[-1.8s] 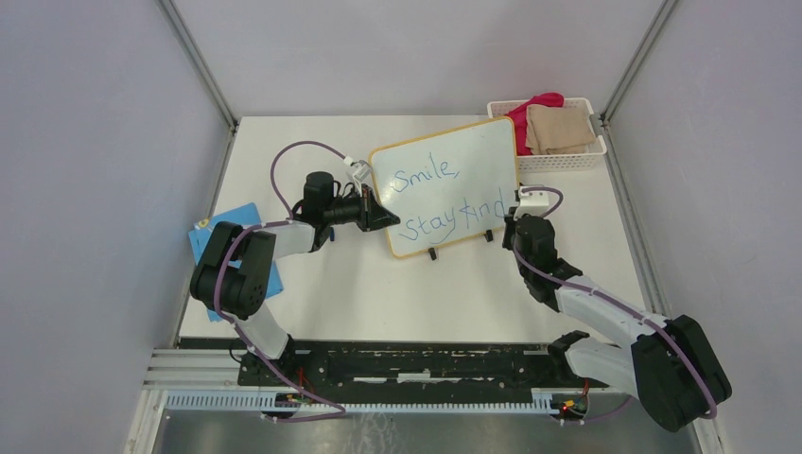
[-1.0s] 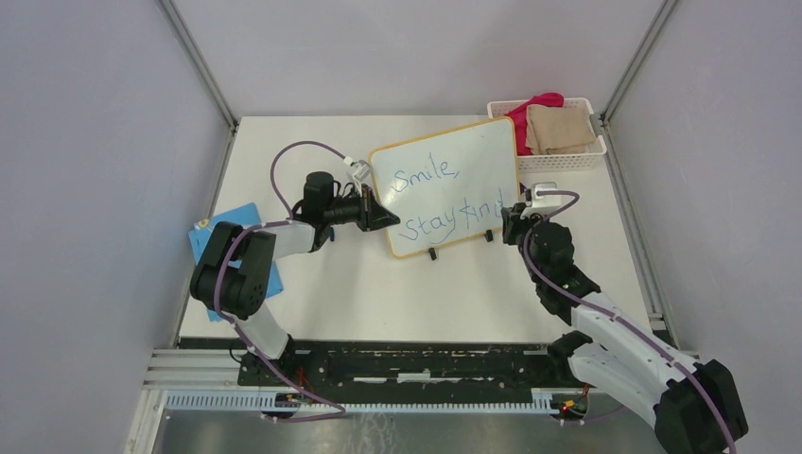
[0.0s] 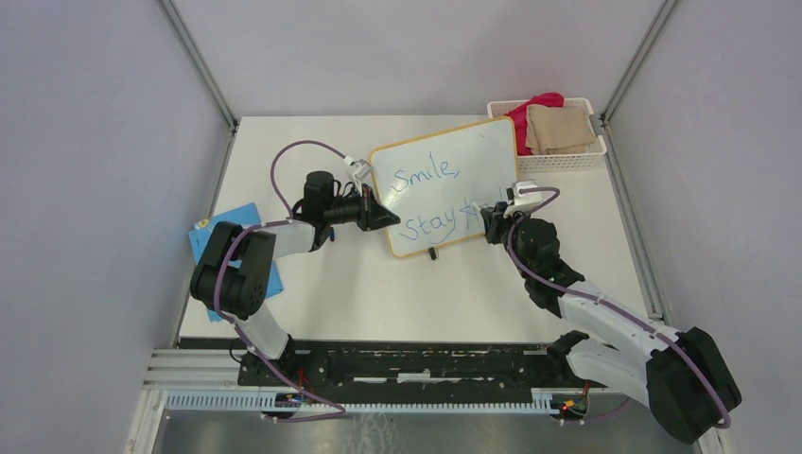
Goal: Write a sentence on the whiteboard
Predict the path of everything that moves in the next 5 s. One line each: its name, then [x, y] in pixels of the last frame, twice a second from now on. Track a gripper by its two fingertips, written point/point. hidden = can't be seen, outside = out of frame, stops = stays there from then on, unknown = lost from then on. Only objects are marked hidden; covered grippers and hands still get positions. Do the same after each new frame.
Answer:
white marker: [484, 212] [485, 212] [484, 211] [485, 211] [504, 205] [519, 216] [526, 229] stops
robot's right gripper: [484, 208]/[487, 208] [485, 209]/[488, 208] [484, 208]/[487, 208] [485, 208]/[488, 207] [496, 199]/[499, 199] [520, 221]/[523, 221] [530, 233]/[533, 234] [527, 228]/[530, 229] stops

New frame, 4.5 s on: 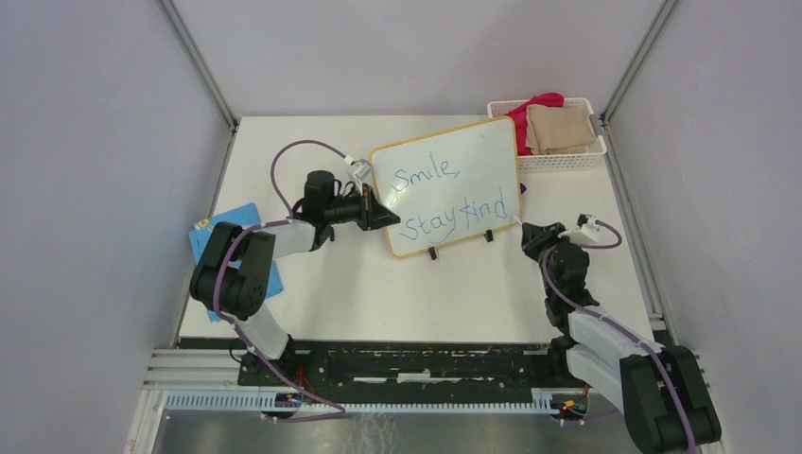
white marker: [523, 225] [522, 225] [521, 225] [520, 225] [519, 225] [526, 220] [524, 215] [517, 211] [512, 209] stops
robot's left gripper: [398, 219]/[399, 220] [398, 219]/[399, 219] [398, 219]/[399, 219] [398, 218]/[399, 219] [398, 218]/[399, 219] [398, 218]/[400, 219] [381, 221]/[397, 227] [322, 217]/[354, 214] [314, 234]/[343, 229] [321, 237]/[337, 234] [324, 233]/[332, 231]
robot's right gripper: [527, 224]/[529, 225] [525, 224]/[527, 225] [524, 224]/[526, 226] [522, 224]/[525, 225] [523, 225]/[525, 226] [531, 220]/[534, 222] [529, 214]/[532, 215] [517, 206]/[520, 206] stops

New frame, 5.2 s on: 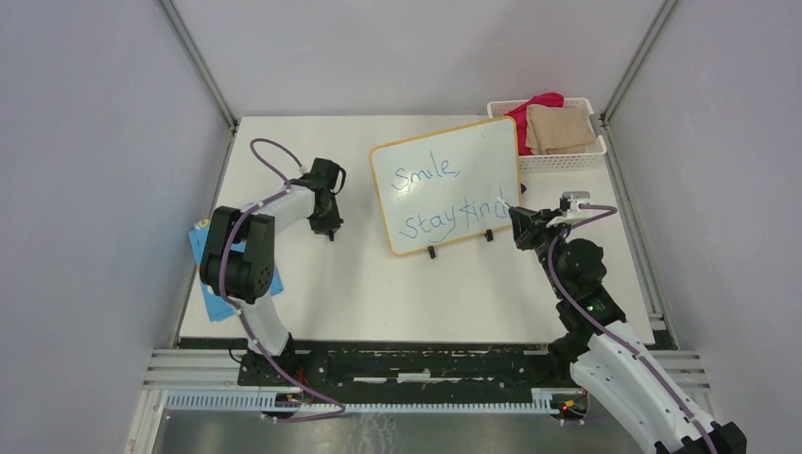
white marker: [510, 208] [510, 206] [510, 193] [480, 170] [451, 198] [434, 212] [419, 215] [405, 212] [400, 208] stops
blue marker cap: [332, 235] [332, 235] hidden [333, 170] [351, 151] [349, 145] [333, 149] [343, 151] [356, 155] [363, 158] [363, 159]
robot's left gripper: [327, 232]/[332, 231] [327, 233]/[330, 232] [312, 203]/[315, 202] [334, 161]/[336, 160] [357, 136]/[357, 136] [349, 139]/[348, 139] [329, 141]/[328, 142] [339, 143]/[338, 143] [355, 147]/[354, 147] [361, 151]/[360, 151] [362, 151]/[360, 151]
robot's right gripper: [512, 208]/[515, 207] [512, 208]/[514, 208] [513, 195]/[516, 194] [477, 170]/[480, 168] [435, 222]/[438, 219] [432, 223]/[436, 221] [425, 224]/[429, 221] [404, 220]/[408, 217] [403, 217]/[407, 214] stops

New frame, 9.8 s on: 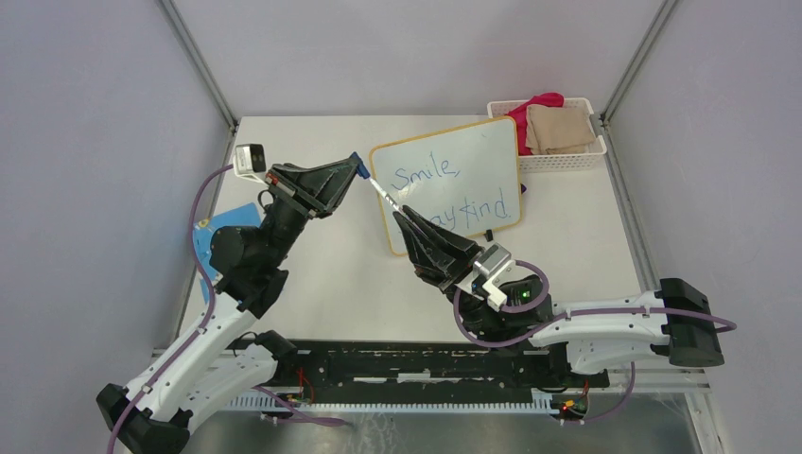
white marker: [390, 201] [390, 197] [389, 192] [389, 187] [391, 182] [393, 177] [397, 175] [419, 181] [416, 196] stops
blue marker cap: [360, 166] [366, 166] [368, 163] [370, 159] [373, 154] [376, 149] [378, 149] [399, 156] [393, 172] stops
robot's left gripper: [359, 158]/[357, 158] [367, 161]/[366, 161] [370, 155]/[369, 155] [369, 154]/[367, 154] [370, 153]/[368, 153] [381, 149]/[380, 149] [400, 169]/[394, 170] [385, 158]/[382, 163] [403, 152]/[404, 157] stops
robot's right gripper: [398, 210]/[401, 206] [396, 206]/[400, 203] [394, 193]/[398, 191] [391, 192]/[396, 189] [392, 190]/[396, 187] [398, 183]/[402, 181] [397, 181]/[402, 178] [429, 190]/[433, 187] [419, 201]/[423, 197] stops

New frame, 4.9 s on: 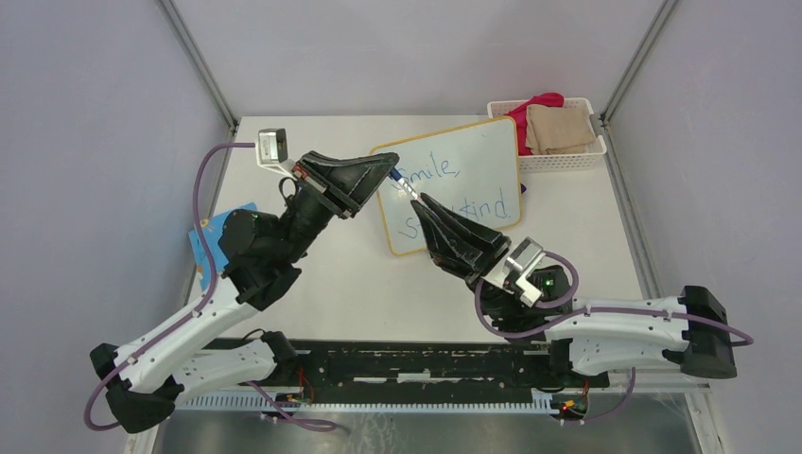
white marker: [414, 193] [408, 186] [403, 180] [397, 175] [396, 171] [416, 179] [413, 191] [411, 193] [403, 205] [395, 231] [398, 244]
blue marker cap: [391, 169] [386, 162] [381, 155] [375, 150] [373, 145] [395, 155] [389, 168] [387, 172] [380, 182] [377, 205] [387, 220]
robot's left gripper: [399, 156]/[399, 156] [398, 150]/[398, 150] [396, 142]/[396, 142] [388, 140]/[388, 141] [422, 179]/[423, 185] [400, 178]/[404, 185] [411, 177]/[417, 183] [414, 181]/[414, 182] [409, 186]/[409, 187] [397, 215]/[398, 216] [412, 242]/[412, 244]
robot's right gripper: [415, 199]/[419, 196] [410, 191]/[414, 188] [406, 183]/[410, 180] [400, 182]/[404, 179] [393, 177]/[397, 174] [422, 188]/[426, 184] [417, 200]/[420, 196] [416, 203]/[419, 199] [406, 217]/[427, 193] [415, 254]/[429, 225] [399, 266]/[407, 245]

